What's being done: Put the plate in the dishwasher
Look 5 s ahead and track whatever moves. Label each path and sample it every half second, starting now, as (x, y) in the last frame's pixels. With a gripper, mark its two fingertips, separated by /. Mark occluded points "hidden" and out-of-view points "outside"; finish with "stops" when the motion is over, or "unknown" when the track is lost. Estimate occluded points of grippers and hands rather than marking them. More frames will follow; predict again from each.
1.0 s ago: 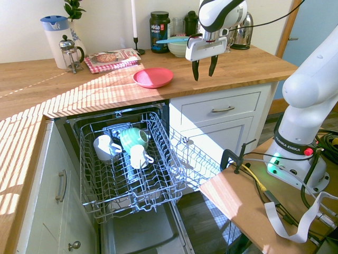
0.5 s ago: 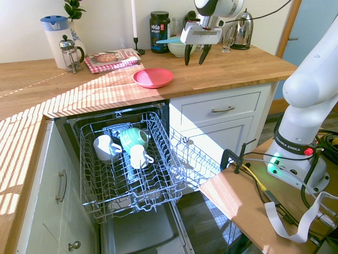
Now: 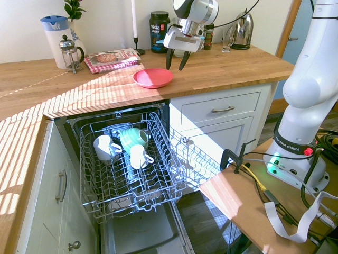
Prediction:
pink plate: (153, 78) (152, 78) (151, 79) (149, 79) (147, 77) (146, 61) (120, 54) (118, 118) (123, 143) (123, 159) (122, 170)
gripper: (181, 68)/(169, 68) (172, 75)/(160, 73) (171, 77)/(160, 76) (169, 78)/(161, 77) (166, 78)/(164, 78) (164, 60)/(164, 60) (133, 31)/(133, 31) (114, 83)/(114, 83) (120, 116)/(120, 116) (100, 135)/(100, 135) (107, 156)/(107, 156)

